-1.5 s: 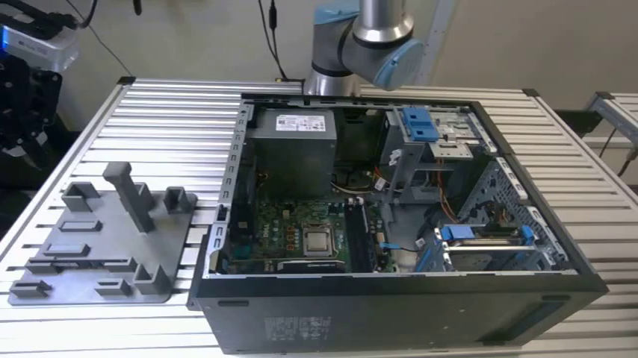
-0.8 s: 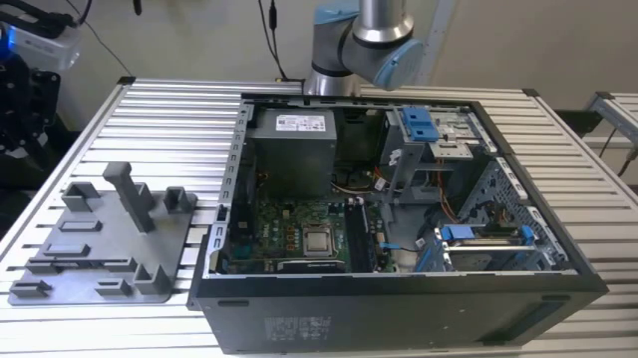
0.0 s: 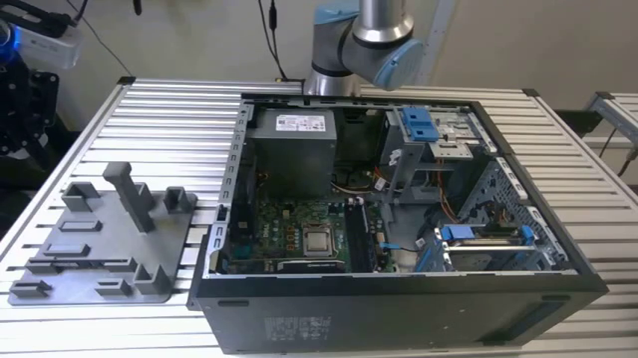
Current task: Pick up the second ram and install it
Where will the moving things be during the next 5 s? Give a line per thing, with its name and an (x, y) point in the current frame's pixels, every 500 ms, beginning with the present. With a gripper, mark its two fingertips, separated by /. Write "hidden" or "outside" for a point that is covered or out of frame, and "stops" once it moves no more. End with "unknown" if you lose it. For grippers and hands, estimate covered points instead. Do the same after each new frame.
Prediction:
gripper: (44, 170)/(44, 170) (45, 170)/(45, 171) (45, 171)/(45, 171) (45, 171)/(45, 172) (45, 171)/(44, 172) (50, 166)/(37, 178) (51, 164)/(34, 179) (50, 164)/(34, 180) (53, 168)/(37, 183) (56, 172)/(41, 187) (58, 174)/(43, 190)

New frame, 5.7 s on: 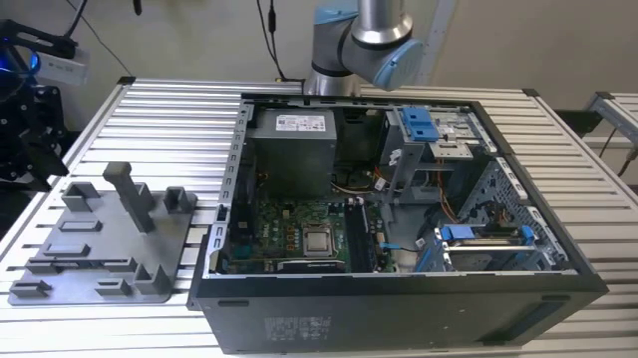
gripper: (60, 177)/(46, 193) (61, 179)/(47, 195) (62, 181)/(49, 196) (63, 182)/(50, 198) (64, 184)/(52, 200) (65, 185)/(53, 201) (67, 188)/(55, 203) (68, 190)/(57, 206) (69, 194)/(59, 210) (68, 198)/(57, 214) (69, 206)/(59, 222)

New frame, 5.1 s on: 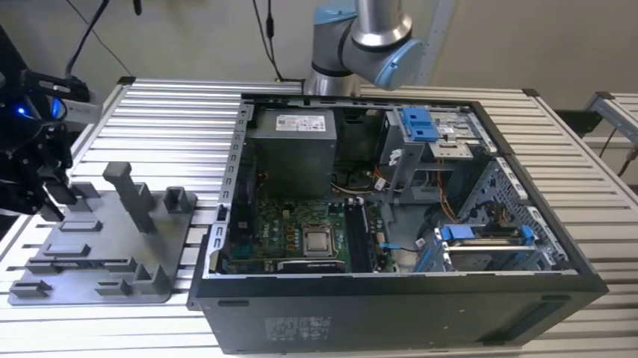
gripper: (69, 207)/(59, 223) (69, 213)/(59, 229) (70, 214)/(59, 231) (70, 215)/(60, 231) (72, 217)/(62, 233) (75, 222)/(65, 238) (77, 227)/(67, 244) (80, 232)/(70, 248) (81, 235)/(72, 251) stops

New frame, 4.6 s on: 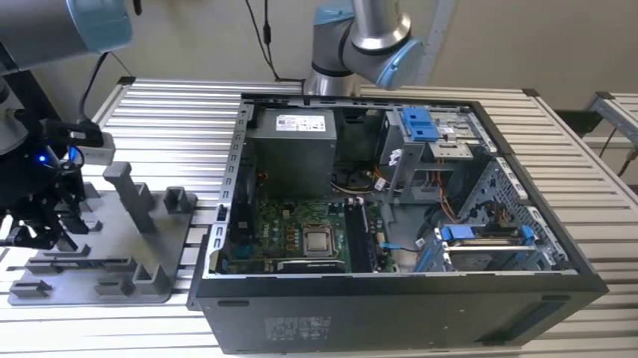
gripper: (82, 236)/(73, 252) (83, 237)/(74, 253) (86, 241)/(77, 257) (87, 245)/(78, 261) (84, 249)/(75, 265) (85, 254)/(77, 271) (87, 256)/(80, 273) (90, 258)/(83, 274) (90, 258)/(83, 274) (89, 261)/(84, 272) (87, 265)/(86, 268)

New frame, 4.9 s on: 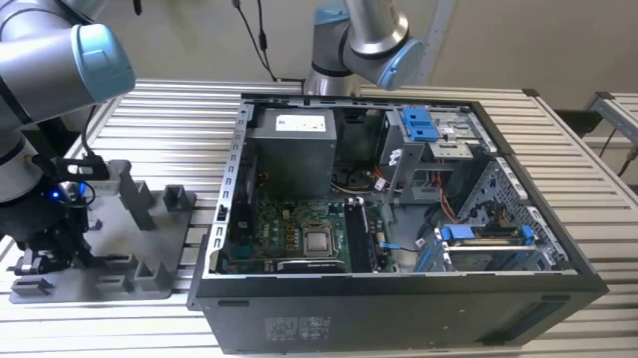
RAM stick: (81, 261) (81, 261) (81, 261) (81, 261) (81, 261) (80, 260) (78, 259) (75, 256) (73, 253) (69, 249) (66, 245)
gripper: (88, 263)/(85, 270) (87, 265)/(86, 268) (87, 265)/(86, 268) (87, 265)/(86, 268) (87, 265)/(86, 268) (87, 265)/(86, 268) (85, 262)/(84, 265) (82, 259)/(81, 262) (79, 255)/(77, 258) (75, 252)/(74, 255) (72, 248)/(71, 251)

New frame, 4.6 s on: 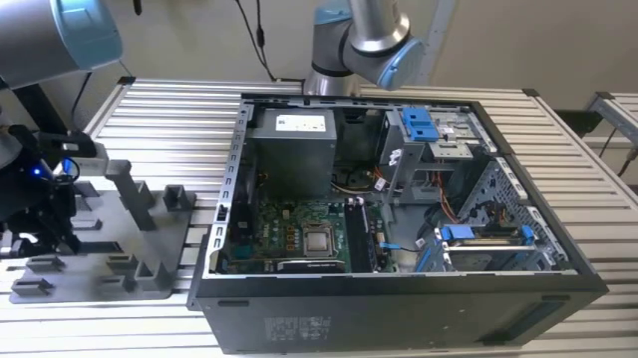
RAM stick: (69, 249) (66, 245) (63, 241) (59, 236) (56, 232) (53, 227) (49, 223) (45, 218) (41, 214) (38, 211) (35, 206)
gripper: (74, 251)/(73, 254) (71, 247)/(70, 250) (68, 244)/(66, 247) (64, 240)/(63, 243) (60, 236)/(59, 239) (56, 231)/(55, 234) (52, 227)/(51, 230) (48, 223)/(47, 226) (44, 218)/(42, 221) (41, 215)/(39, 218) (37, 210)/(35, 213)

